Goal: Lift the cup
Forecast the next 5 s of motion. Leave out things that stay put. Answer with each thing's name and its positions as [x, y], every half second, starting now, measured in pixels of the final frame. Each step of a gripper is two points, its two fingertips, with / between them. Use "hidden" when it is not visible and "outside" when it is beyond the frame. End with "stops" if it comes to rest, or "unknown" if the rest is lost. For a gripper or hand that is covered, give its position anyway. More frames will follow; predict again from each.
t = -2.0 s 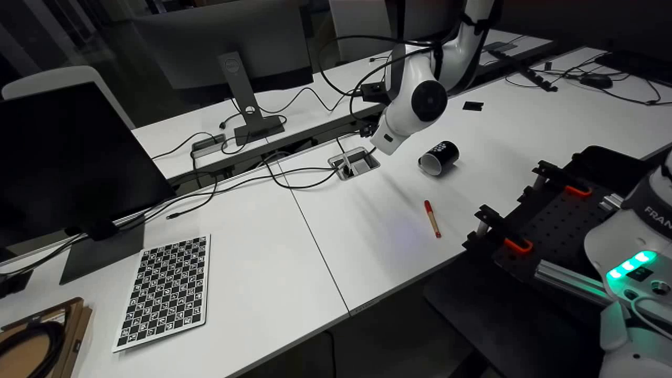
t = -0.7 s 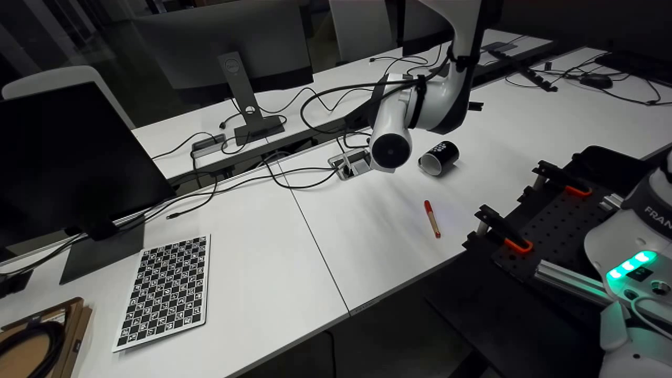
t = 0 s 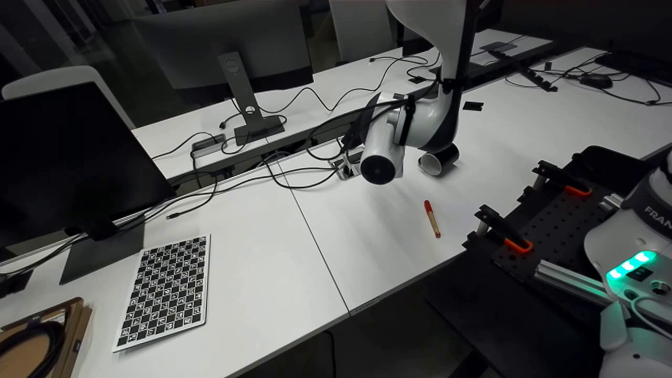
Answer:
gripper: [384, 138]/[402, 117] [385, 138]/[402, 116] [397, 139]/[414, 117] [418, 145]/[434, 122] [405, 139]/[423, 115] [408, 145]/[425, 120] [399, 159]/[415, 134] [406, 153]/[419, 131] [435, 149]/[447, 129] [444, 153]/[455, 132] [439, 156]/[449, 135]

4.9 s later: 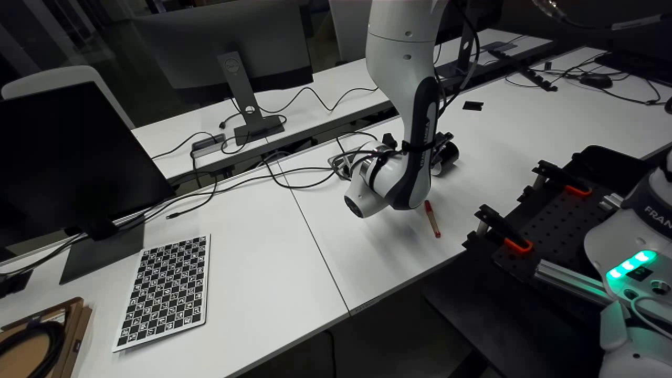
gripper: [439, 156]/[449, 135] [438, 157]/[447, 135] [437, 160]/[446, 138] [430, 162]/[440, 140] [428, 165]/[437, 142] [425, 163]/[432, 140] [428, 159]/[435, 135] [432, 161]/[438, 137] [437, 156]/[442, 132] [442, 151]/[445, 137] [445, 146]/[445, 143]

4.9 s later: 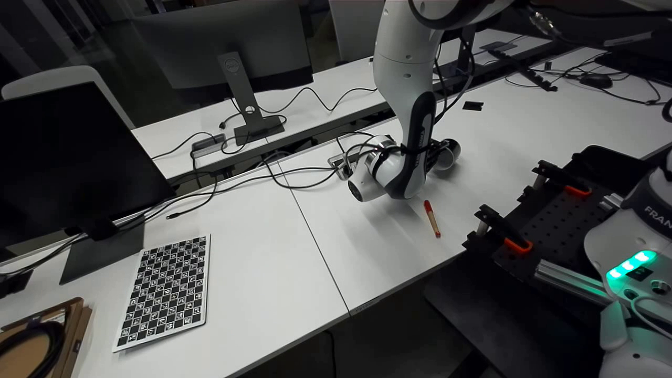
black mug: [444, 154] [444, 152] [432, 160] [415, 162] [398, 167] [391, 170] [391, 171] [385, 176] [378, 183] [380, 191] [389, 200]
gripper: [445, 146]/[446, 143] [443, 145]/[444, 143] [431, 153]/[432, 151] [415, 154]/[416, 152] [401, 158]/[402, 156] [396, 162]/[397, 160] [396, 163]/[398, 161] [395, 160]/[396, 158] [384, 167]/[385, 165] [386, 178]/[387, 176] [398, 185]/[398, 182]

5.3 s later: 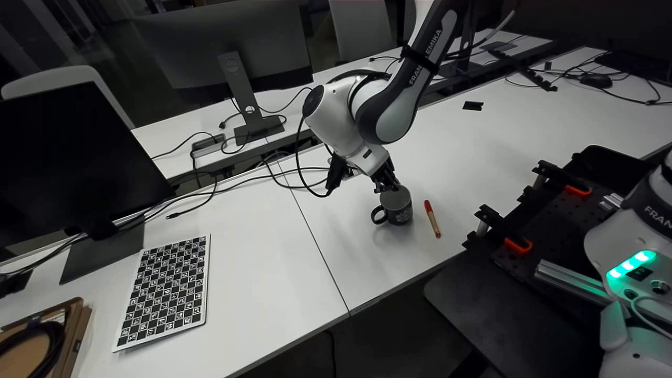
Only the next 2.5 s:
gripper: [397, 188]/[397, 186] [396, 191]/[396, 189] [394, 192]/[394, 180] [388, 188]/[391, 162] [379, 158]/[383, 131] [369, 152]/[377, 124]

